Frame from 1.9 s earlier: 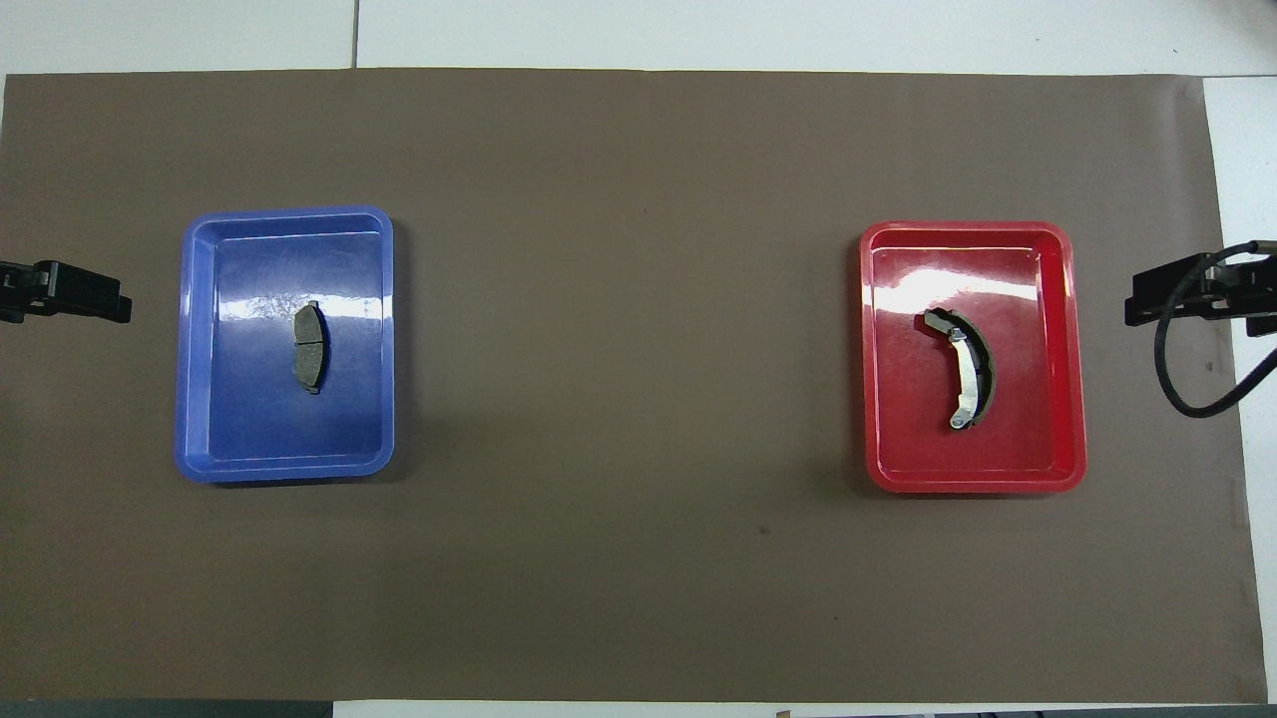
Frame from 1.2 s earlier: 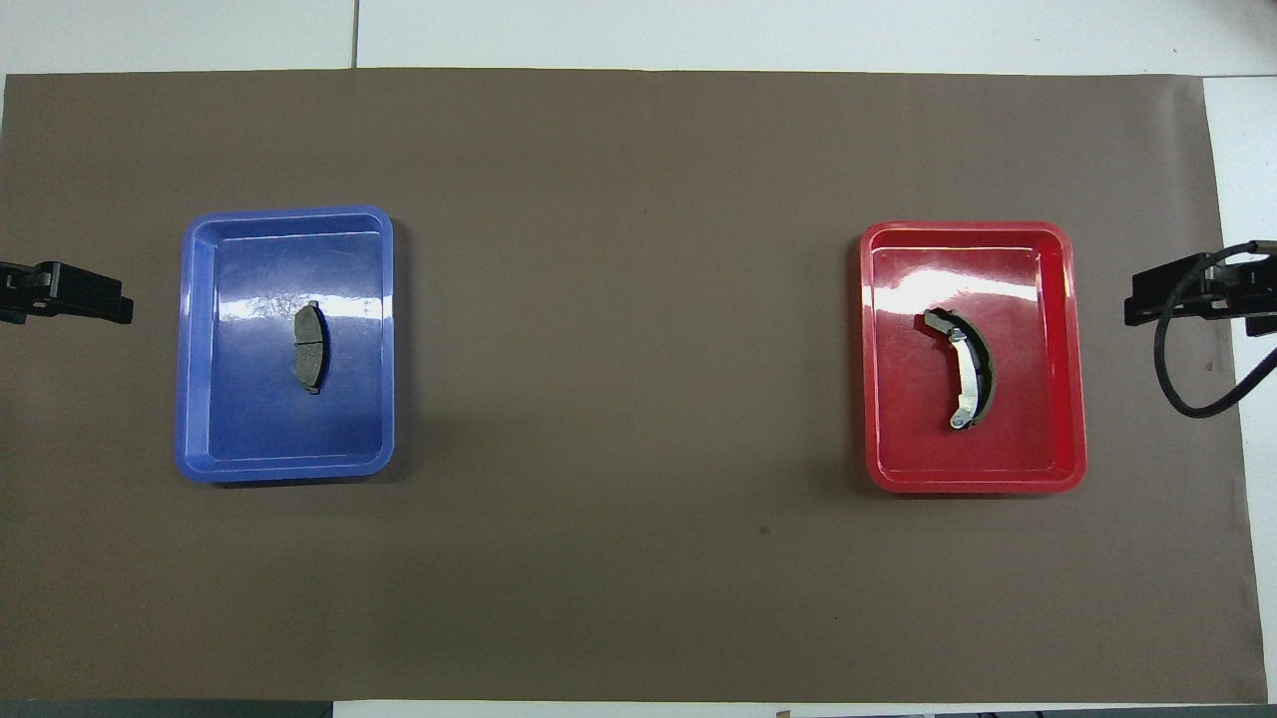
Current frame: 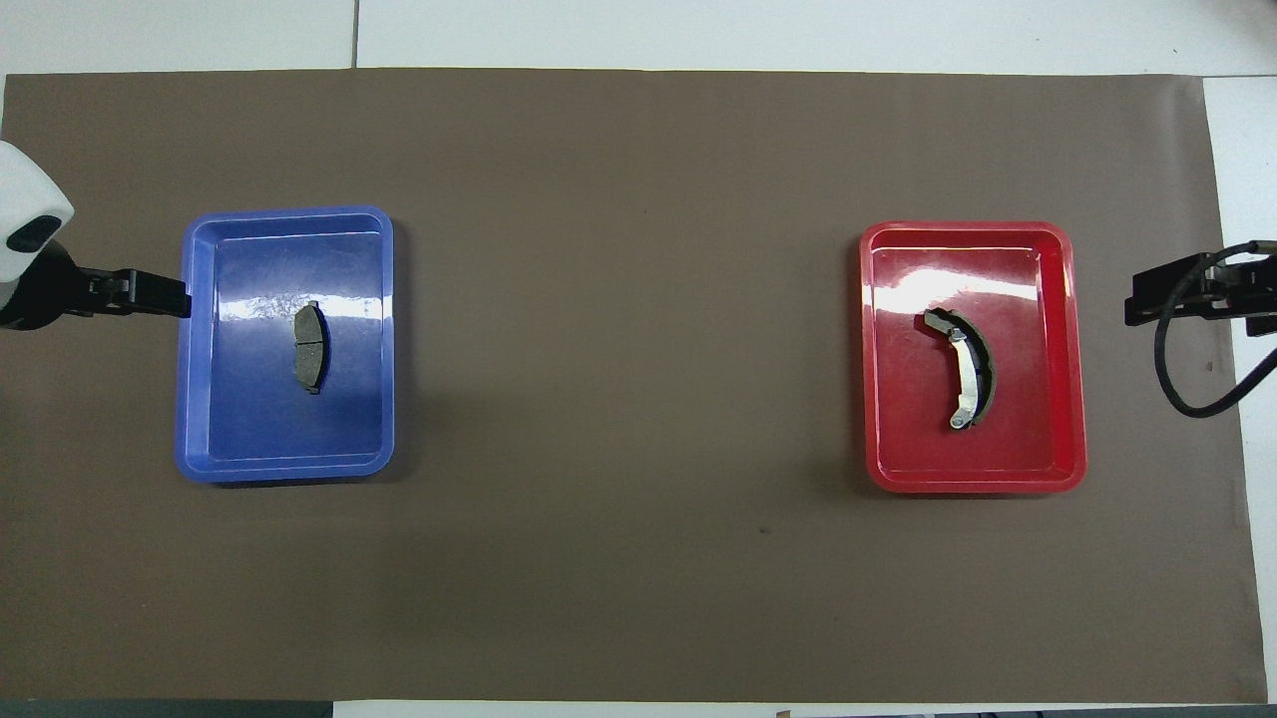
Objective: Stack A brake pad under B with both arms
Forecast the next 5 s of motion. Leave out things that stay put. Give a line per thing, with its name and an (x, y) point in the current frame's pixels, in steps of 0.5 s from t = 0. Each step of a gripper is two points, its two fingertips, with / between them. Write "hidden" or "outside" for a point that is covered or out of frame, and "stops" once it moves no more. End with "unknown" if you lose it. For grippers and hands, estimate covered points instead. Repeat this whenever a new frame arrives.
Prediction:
small grey brake pad: (309, 347) (309, 347) (309, 347) (309, 347) (306, 341) (362, 336) hidden hidden hidden (651, 367) (651, 367)
long curved brake shoe: (966, 367) (966, 367) (966, 367) (966, 367) (966, 367) (966, 367) (962, 367) (968, 354) (977, 334) (903, 330) (768, 346)
robot's left gripper: (180, 301)/(87, 302) (298, 310)/(221, 313) (321, 330)/(252, 333) (324, 352)/(273, 355) (313, 350)/(284, 352) (356, 336)/(325, 338) (522, 363)/(492, 362) (652, 376)/(623, 375) (671, 365)/(612, 364) (538, 319)/(462, 316) (373, 296)/(290, 291)
robot's right gripper: (1252, 321)/(1137, 311) (1256, 322)/(1140, 312) (1228, 322)/(1119, 312) (1081, 326)/(998, 328) (1018, 348)/(946, 356) (1006, 358)/(939, 367) (982, 361)/(951, 365) (987, 353)/(955, 357) (998, 331)/(966, 336) (942, 313)/(907, 317) (772, 347)/(738, 347)

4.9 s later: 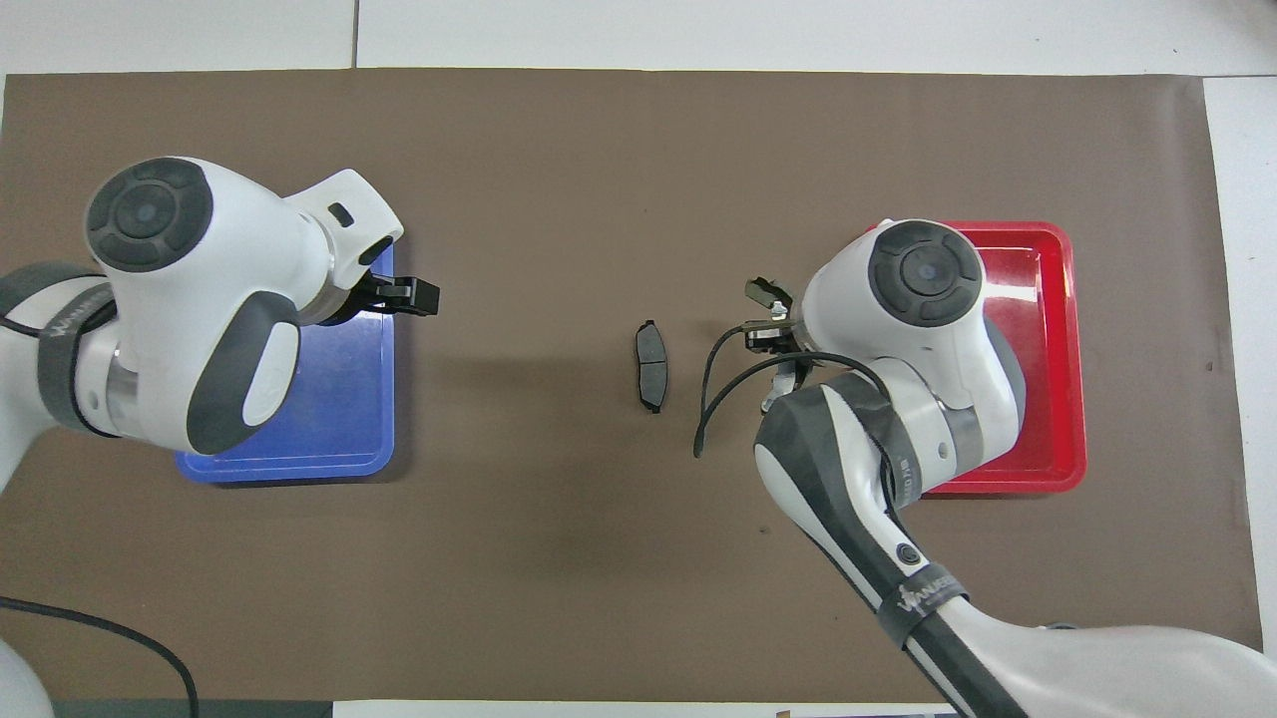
long curved brake shoe: (788, 343) (712, 354) (662, 360) stops
robot's left gripper: (418, 299)/(337, 295) (269, 299)/(180, 297) (163, 300)/(65, 299) (106, 303)/(1, 302) (90, 308)/outside (66, 313)/outside stops
robot's right gripper: (812, 341)/(777, 342) (692, 351)/(659, 351) (686, 358)/(654, 358) (685, 354)/(654, 355) (686, 356)/(654, 357) (685, 356)/(654, 358) (700, 355)/(636, 359) (772, 304)/(697, 299) (1012, 271)/(923, 259) (1197, 342)/(1095, 325) outside/(1169, 316)

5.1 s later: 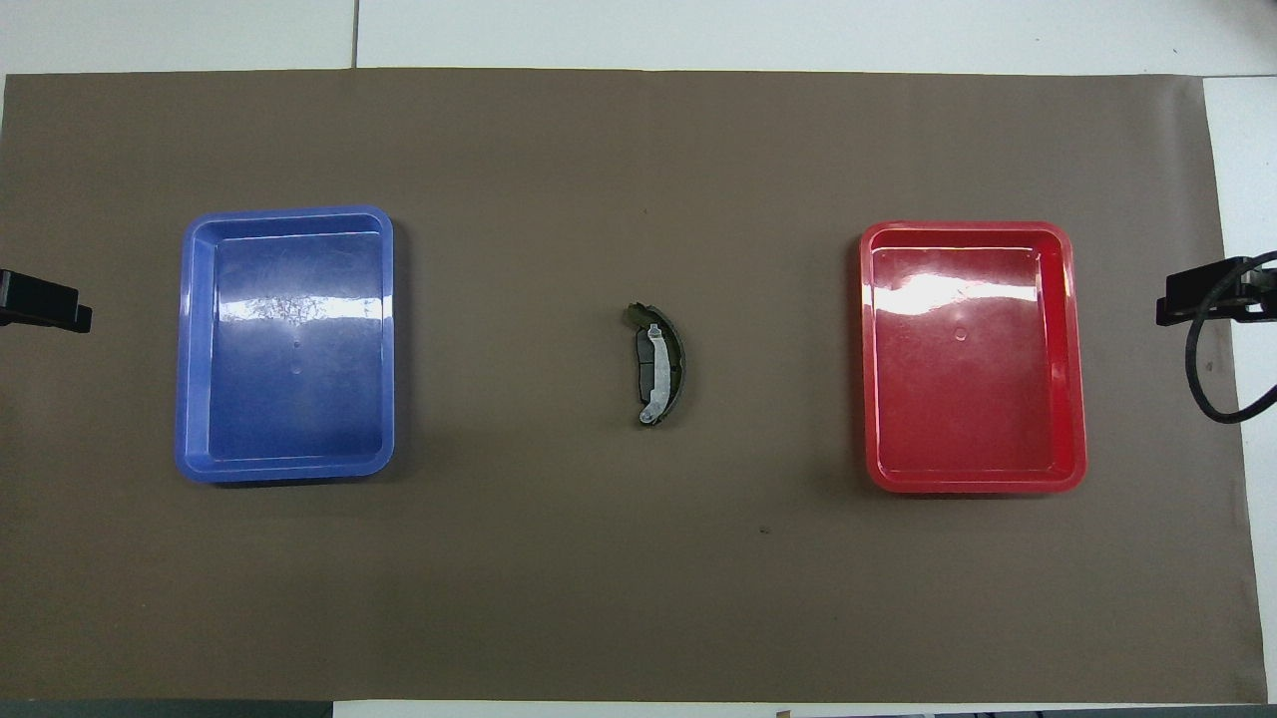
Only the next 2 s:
robot's right gripper: outside/(1168, 309) (1247, 311)/(1130, 303) (1236, 313)/(1121, 305) stops

